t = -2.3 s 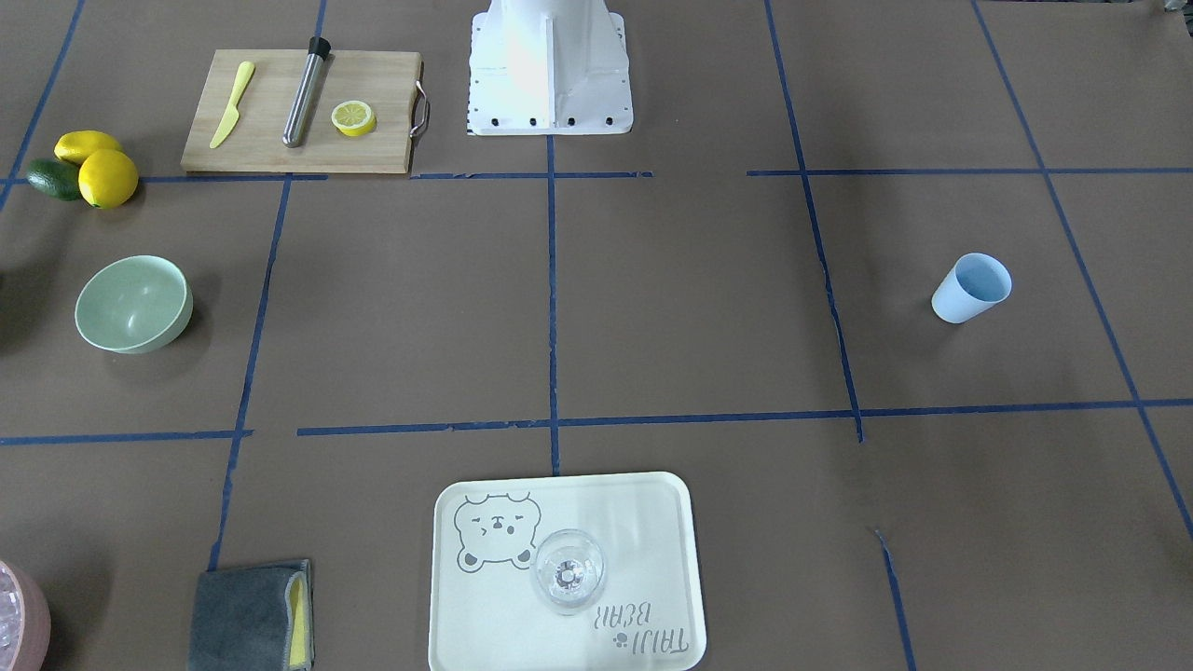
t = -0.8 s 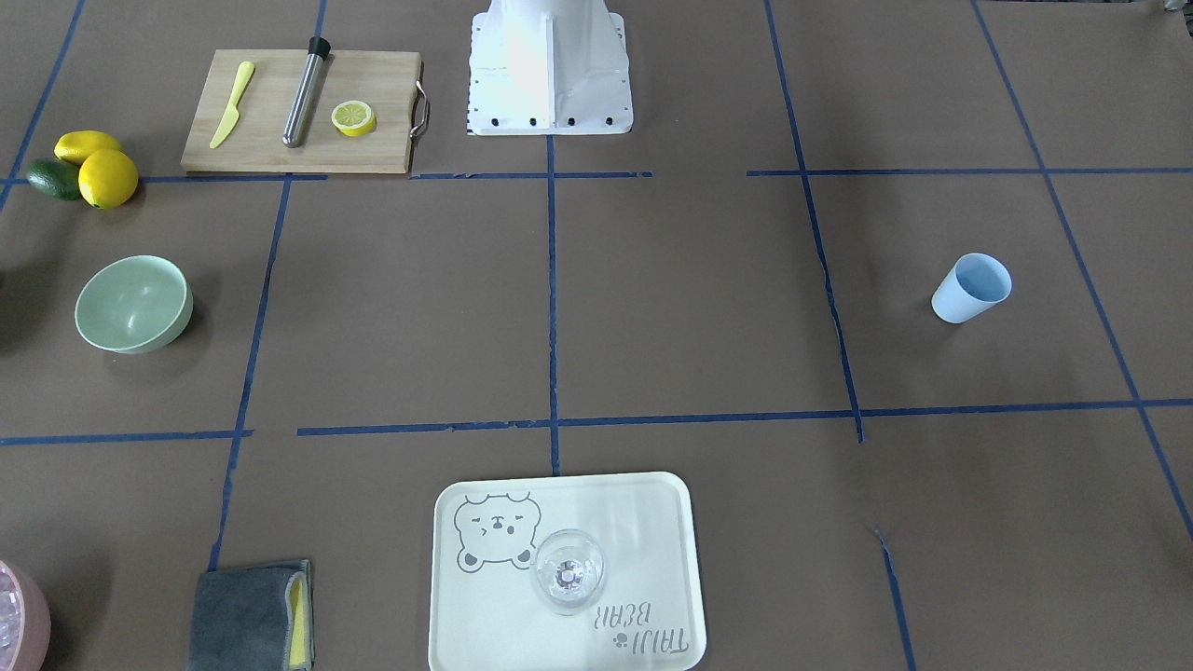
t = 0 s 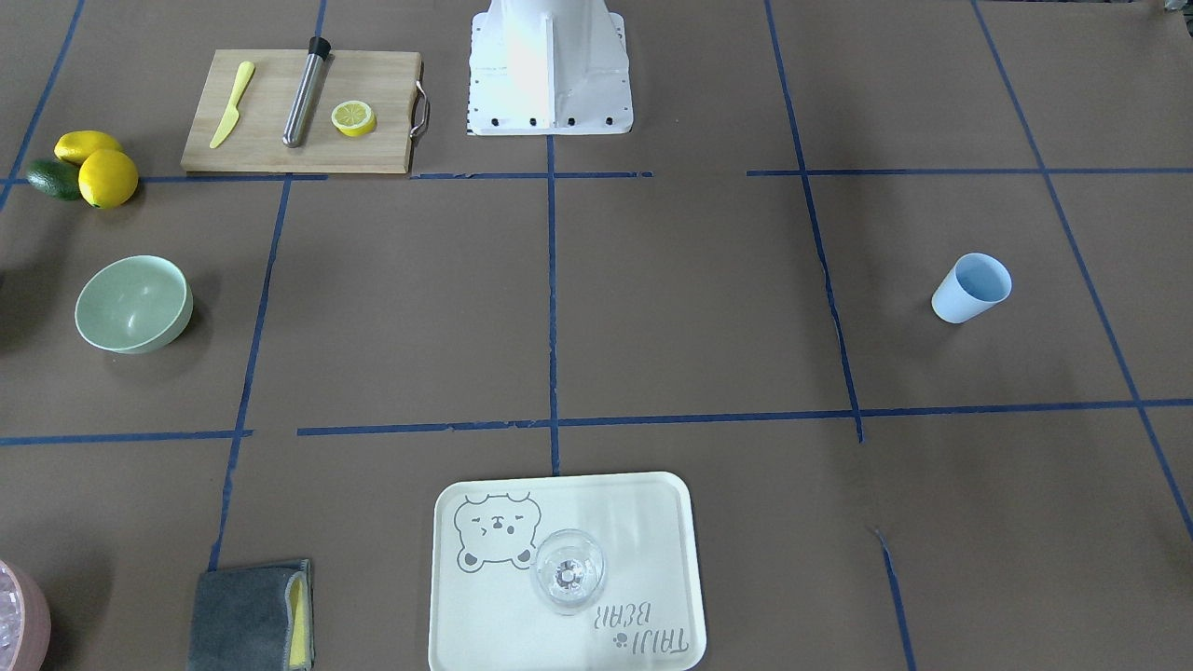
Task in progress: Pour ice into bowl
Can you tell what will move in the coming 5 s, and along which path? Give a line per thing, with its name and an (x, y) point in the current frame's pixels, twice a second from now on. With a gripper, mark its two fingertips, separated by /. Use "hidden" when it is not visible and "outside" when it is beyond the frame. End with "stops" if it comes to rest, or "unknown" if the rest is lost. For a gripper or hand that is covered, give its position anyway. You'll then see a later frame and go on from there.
light green bowl: (134, 304) (134, 304) (134, 304) (134, 304) (151, 301) (190, 294) (229, 287) (320, 276) (457, 268) (536, 277) (604, 285)
robot's right gripper: outside (41, 282)/outside (105, 296)/(38, 302) (110, 314)/(59, 319) (112, 316)/(81, 319) (102, 315)/(99, 316) (137, 299)/(134, 299) (277, 299)/(274, 300) (424, 274)/(422, 274) (522, 283)/(519, 283) (560, 292)/(557, 292)

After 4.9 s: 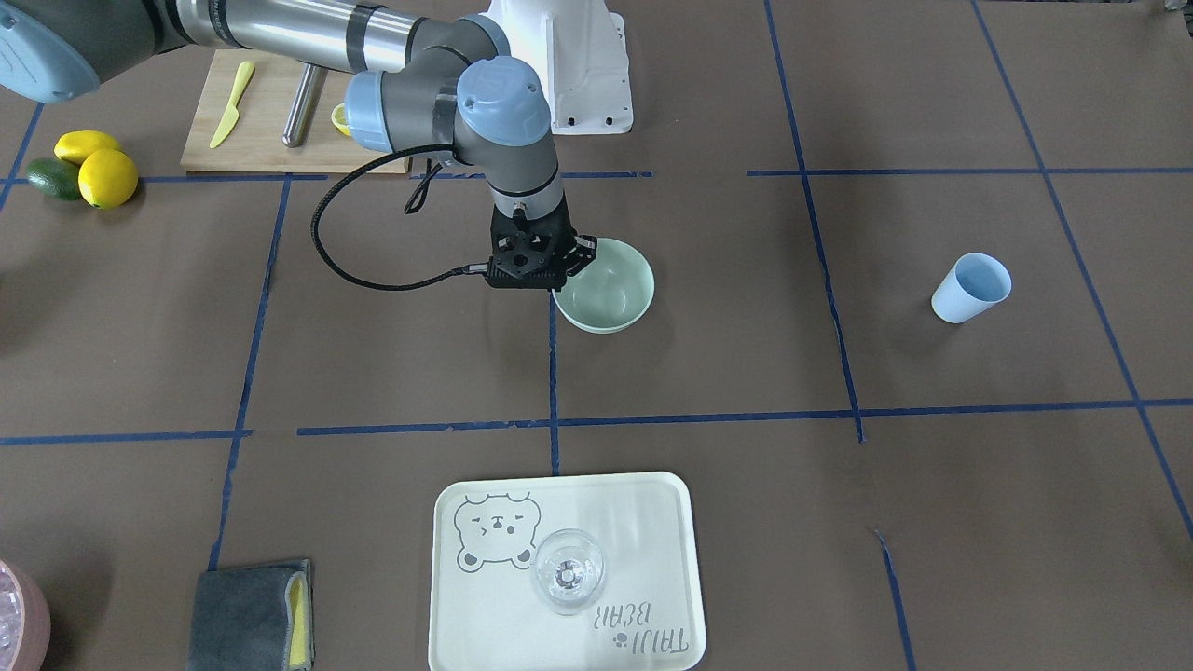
robot's left gripper: outside outside outside outside outside outside outside outside outside/(1183, 225) (1185, 257)/(1102, 236) (1110, 271)/(1036, 259)
robot's right gripper: (557, 292)/(555, 292) (565, 292)/(562, 292) (567, 297)/(555, 296) (574, 301)/(513, 298) (436, 281)/(355, 285) (158, 309)/(59, 330) outside outside outside stops

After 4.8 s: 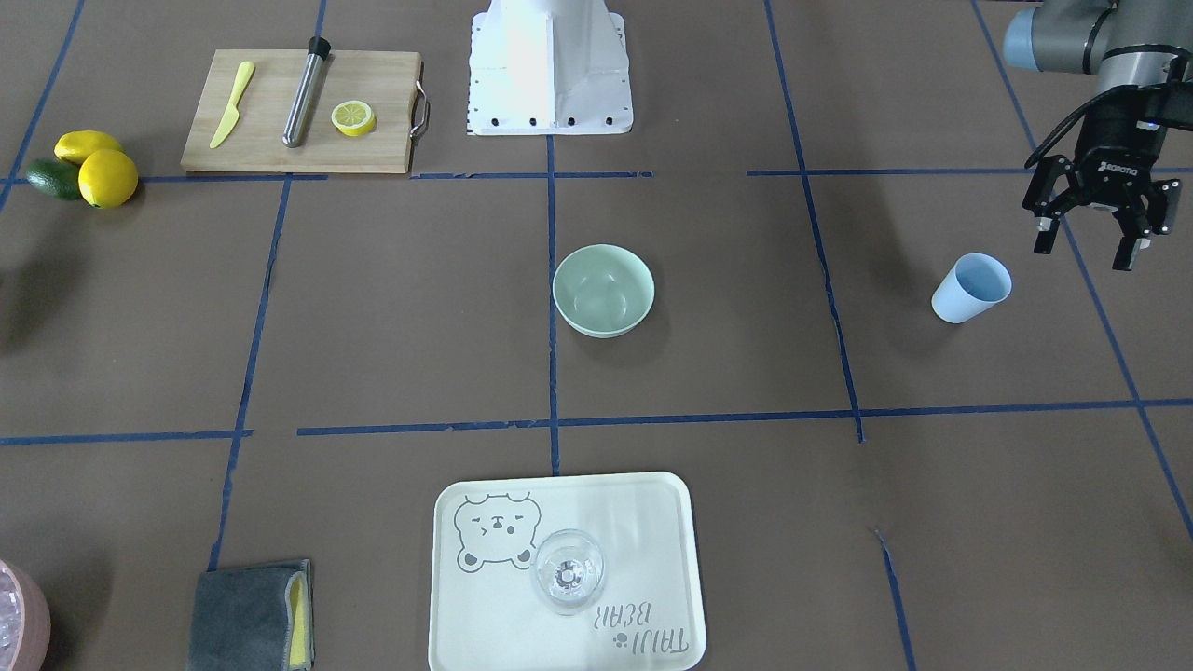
robot's left gripper: (1124, 270)/(1048, 254) (1101, 269)/(1029, 256) (1093, 271)/(1022, 256) (1088, 279)/(1017, 264) (1089, 278)/(1018, 262) (1092, 281)/(1023, 266) (1097, 290)/(1026, 277) (1100, 290)/(1031, 285) (1057, 280)/(993, 277) (1027, 272)/(963, 270) (1008, 273)/(945, 271)

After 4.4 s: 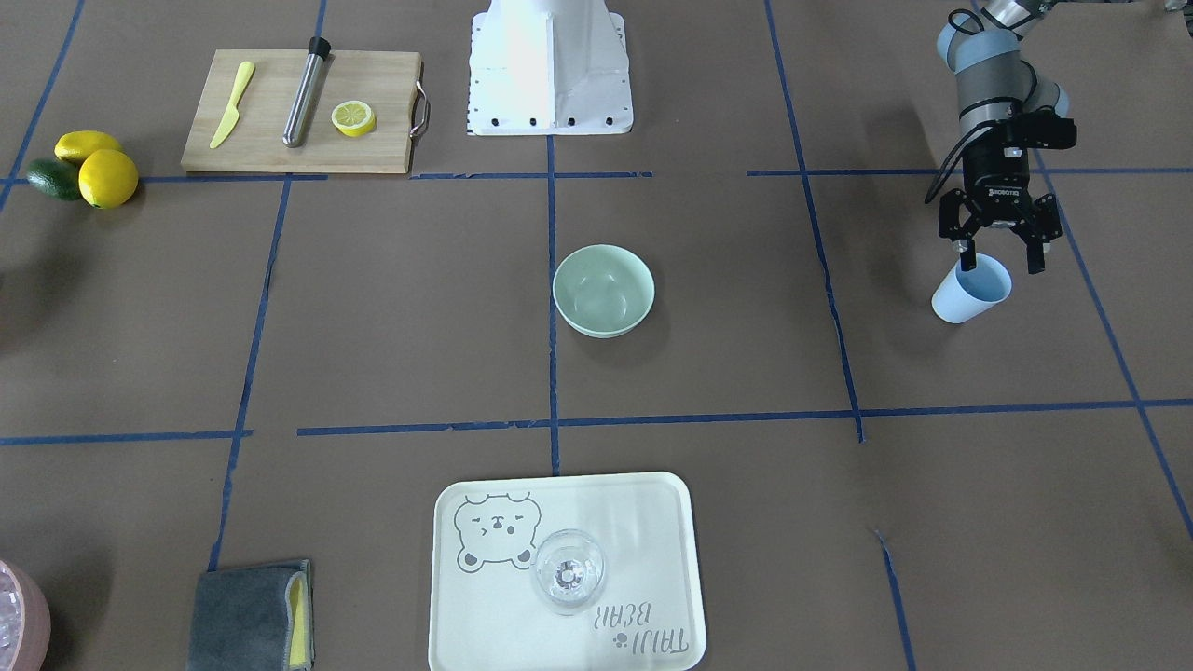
robot's left gripper: (1037, 272)/(973, 270) (1007, 272)/(945, 270) (1007, 271)/(945, 268) (1005, 268)/(943, 264) (1018, 264)/(956, 259) (1023, 265)/(960, 260) (1019, 270)/(957, 267) (998, 282)/(937, 278) (991, 286)/(930, 282) (1001, 291)/(939, 289) (1007, 296)/(945, 295)

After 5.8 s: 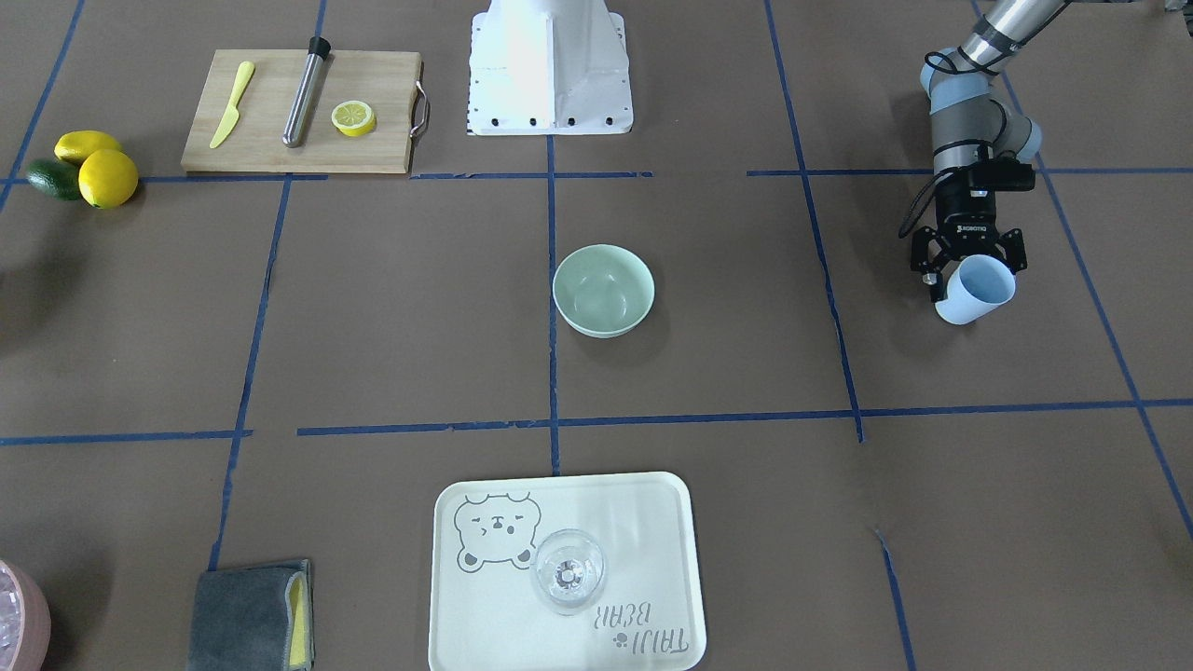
light blue cup: (975, 289) (976, 290) (975, 291) (958, 289) (941, 287) (905, 288) (828, 298) (752, 307) (709, 297) (689, 274) (671, 254)
robot's left gripper: (1001, 305)/(940, 304) (998, 312)/(936, 312) (994, 314)/(934, 315) (972, 319)/(929, 317) (960, 316)/(913, 312) (920, 326)/(868, 322) (828, 341)/(777, 335) (766, 350)/(719, 346) (743, 341)/(705, 342) (701, 305)/(680, 312) (688, 275)/(680, 290)

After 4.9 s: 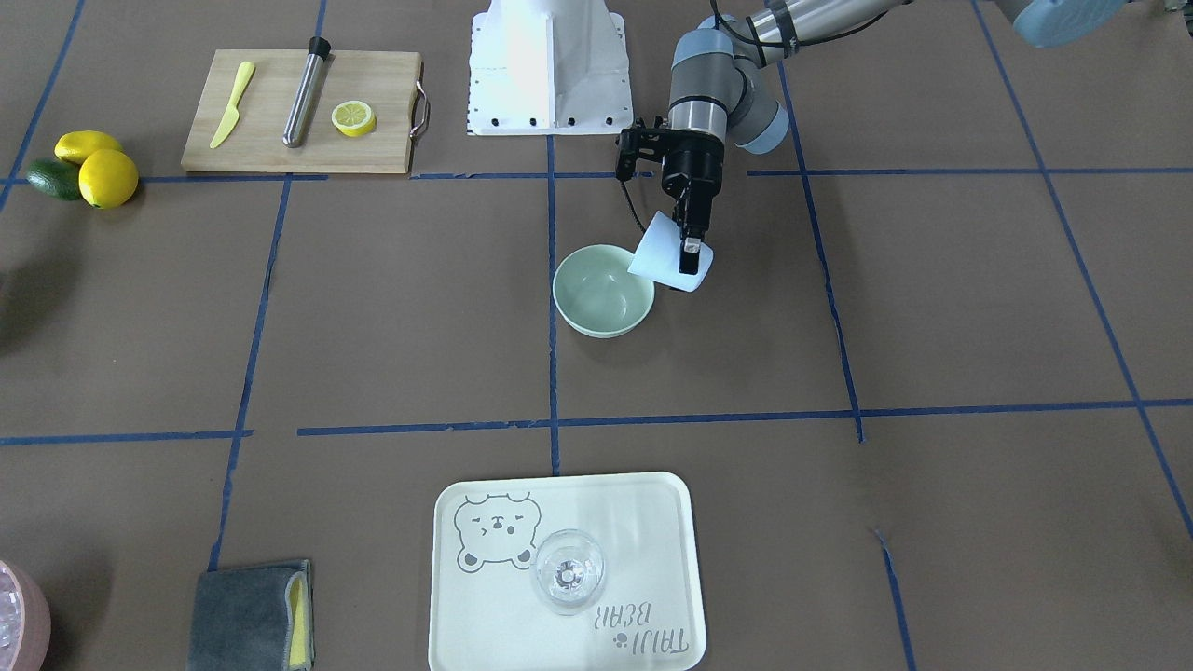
light blue cup: (671, 254) (674, 255) (677, 257) (677, 259) (679, 259) (691, 262) (745, 268) (838, 278) (931, 288) (999, 300) (1051, 311)
ice cubes: hidden hidden (619, 278) (602, 296) stops
robot's left gripper: (688, 277)/(678, 291) (689, 268)/(690, 287) (690, 274)/(698, 293) (688, 275)/(699, 294) (690, 274)/(700, 293) (704, 270)/(704, 293) (743, 318)/(722, 331) (833, 350)/(788, 338) (940, 335)/(887, 319) (1023, 338)/(968, 332) (1059, 344)/(1010, 343)

